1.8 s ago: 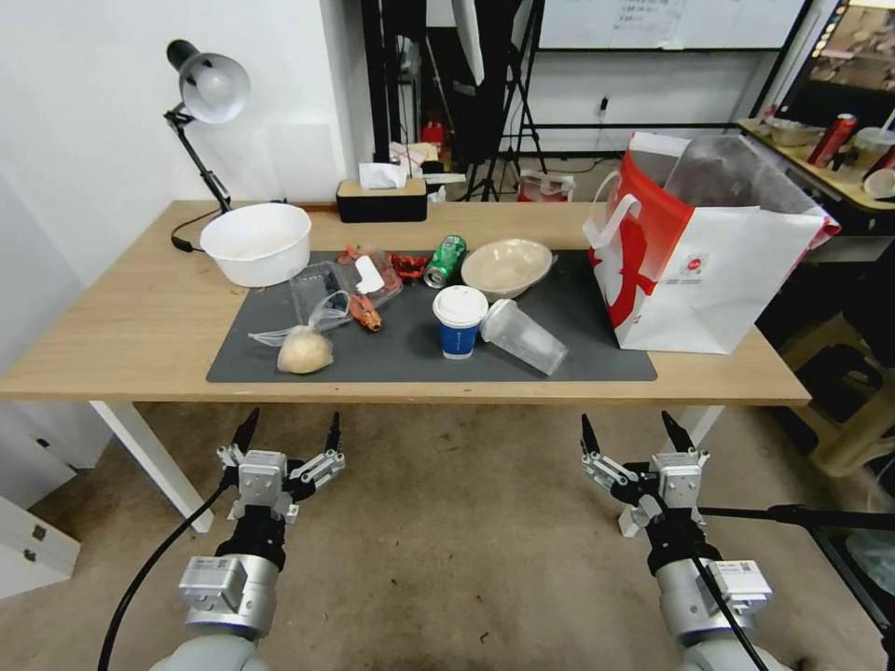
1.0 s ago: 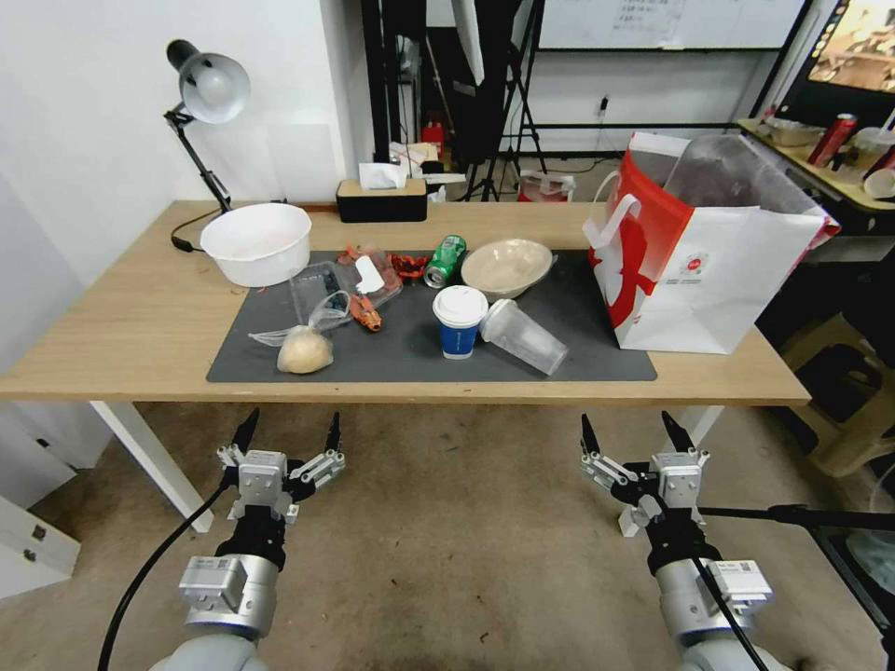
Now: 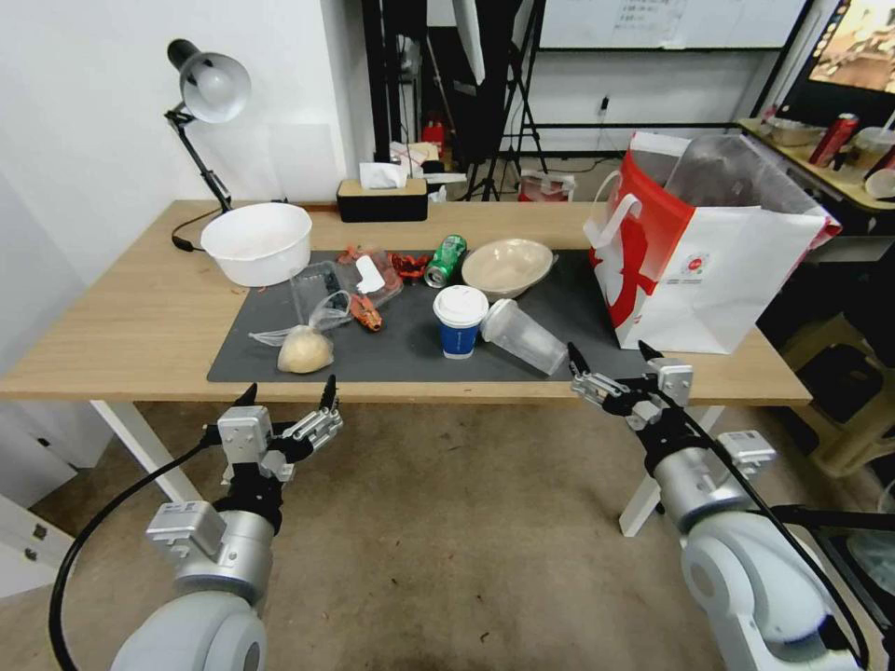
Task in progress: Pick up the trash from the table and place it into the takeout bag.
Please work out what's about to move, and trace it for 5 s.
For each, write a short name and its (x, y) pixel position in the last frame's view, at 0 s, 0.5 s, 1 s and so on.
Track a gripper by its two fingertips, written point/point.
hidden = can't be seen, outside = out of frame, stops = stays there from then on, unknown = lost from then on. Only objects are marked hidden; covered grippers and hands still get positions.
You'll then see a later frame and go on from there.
clear plastic cup: (523, 337) (523, 337) (523, 337) (522, 333) (530, 303) (667, 120) (736, 137) hidden hidden hidden hidden
robot's right gripper: (638, 343)/(571, 345) (599, 339)/(547, 356) (578, 334)/(534, 352) (552, 343)/(522, 355) (560, 317)/(534, 326) (701, 156)/(666, 150) (773, 165)/(726, 145) (759, 153)/(701, 122) (638, 268)/(569, 279) (647, 366)/(577, 372) (642, 377)/(574, 380)

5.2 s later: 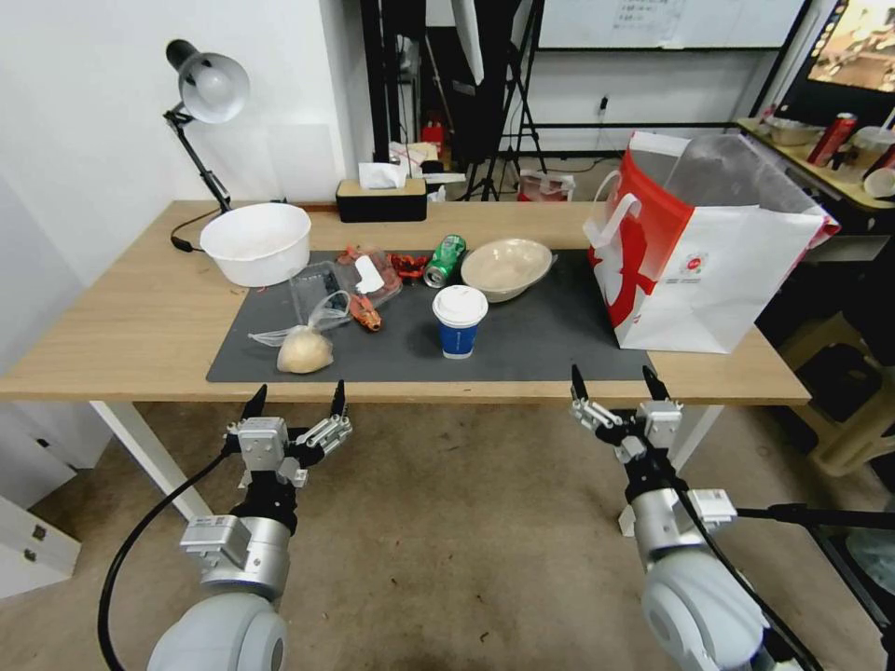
beige paper bowl: (506, 268) (506, 268) (506, 267) (506, 267) (516, 238) (526, 208) (569, 161) (717, 75) (748, 123) (730, 189) hidden
robot's right gripper: (643, 366)/(575, 365) (614, 315)/(561, 299) (562, 293)/(524, 266) (532, 296)/(499, 268) (520, 294)/(505, 280) (528, 277)/(527, 276) (584, 167)/(584, 167) (768, 83)/(767, 83) (799, 124)/(785, 120) (743, 113)/(695, 88) (647, 246)/(579, 249)

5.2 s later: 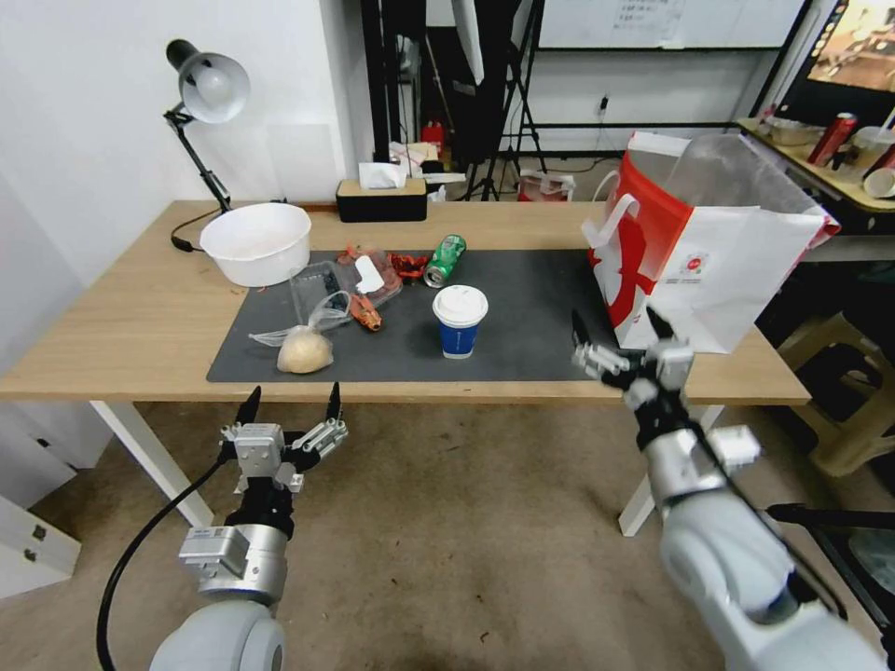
blue paper cup with white lid: (459, 320) (459, 320) (459, 320) (459, 320) (459, 320) (461, 319) (510, 267) (592, 180) (724, 120) (723, 146) (722, 172)
robot's right gripper: (647, 304)/(576, 310) (640, 379)/(572, 381) (612, 359)/(548, 360) (536, 330)/(484, 342) (491, 327)/(443, 343) (472, 324)/(435, 335) (466, 314)/(455, 317) (574, 188)/(574, 188) (701, 133)/(701, 133) (717, 170)/(716, 170) (723, 185)/(704, 176)

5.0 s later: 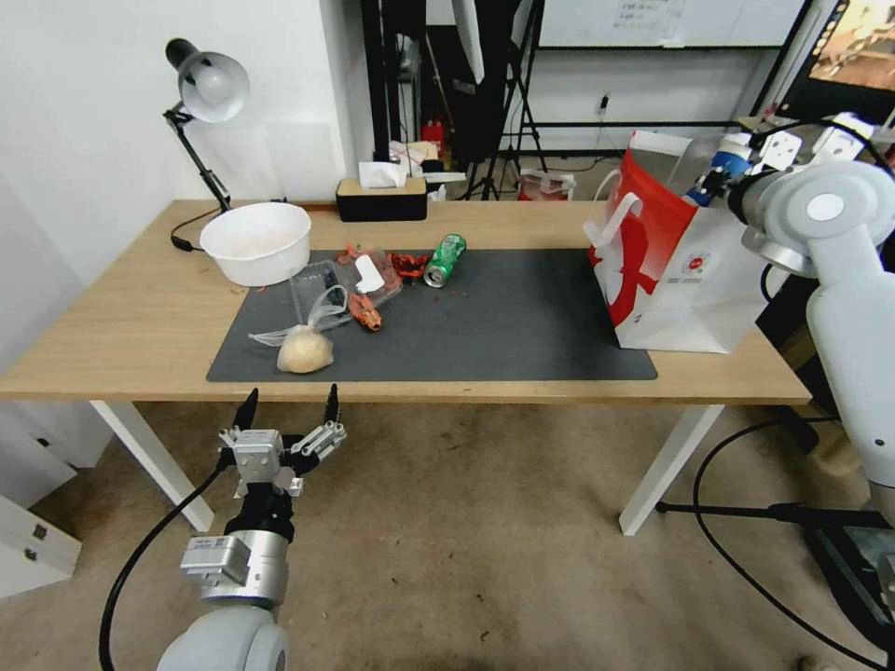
robot's right gripper: (723, 185)/(704, 176) (731, 174)/(682, 145) (717, 132)/(646, 116) (654, 258)/(574, 271) (644, 366)/(570, 373) (641, 374)/(569, 379) (621, 319)/(556, 313) (552, 278)/(496, 270) (498, 273)/(448, 265) (469, 263)/(422, 254) (461, 270)/(416, 262)

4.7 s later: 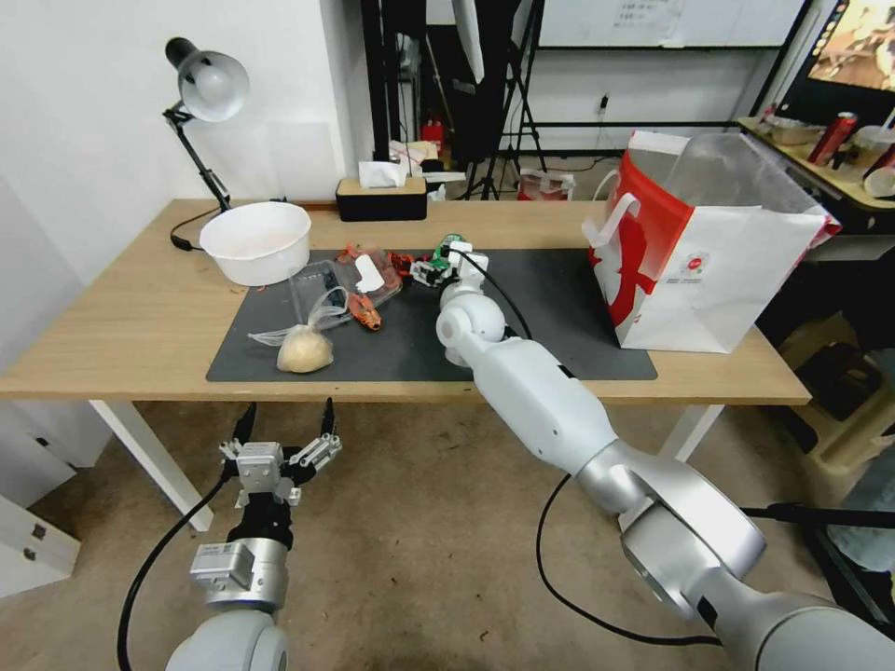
green soda can: (445, 260) (446, 260) (451, 252) (516, 194) (618, 106) (736, 113) hidden hidden hidden hidden hidden
robot's right gripper: (466, 266)/(420, 257) (457, 273)/(417, 266) (455, 274)/(431, 269) (480, 219)/(454, 213) (623, 137)/(590, 127) (734, 144)/(698, 131) (743, 136)/(682, 102) (654, 165)/(585, 156) (637, 255)/(564, 265) (648, 356)/(576, 358) (648, 383)/(578, 382)

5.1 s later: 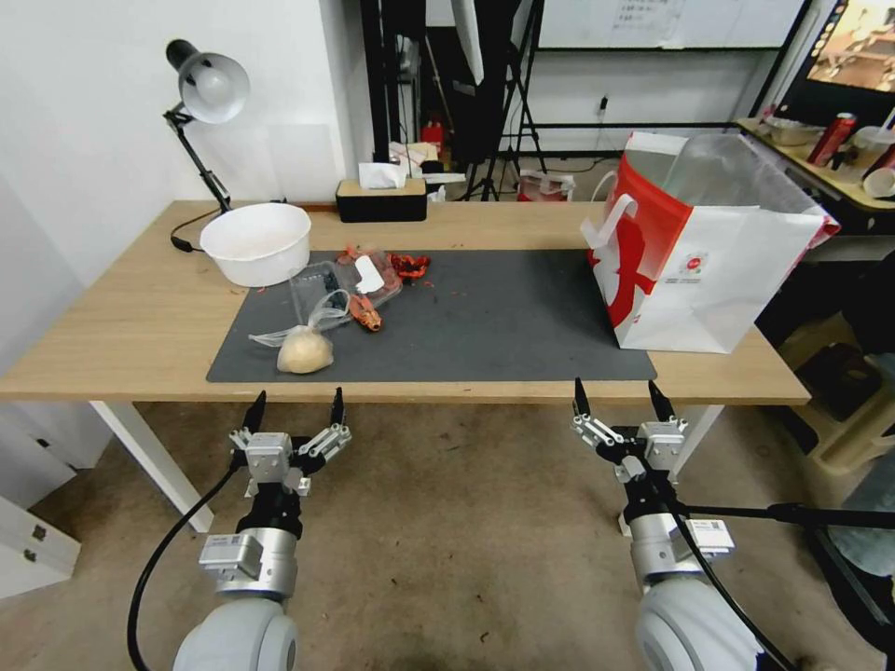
bun in knotted plastic bag: (303, 344) (303, 344) (303, 344) (303, 344) (312, 340) (313, 337) (337, 298) (390, 238) (466, 194) (569, 153) (642, 119)
robot's left gripper: (268, 394)/(340, 391) (275, 361)/(341, 360) (281, 356)/(339, 352) (280, 356)/(336, 351) (291, 350)/(333, 347) (301, 343)/(312, 343) (322, 303)/(322, 303) (377, 234)/(377, 234) (458, 189)/(459, 189) (574, 136)/(574, 136) (644, 98)/(644, 98)

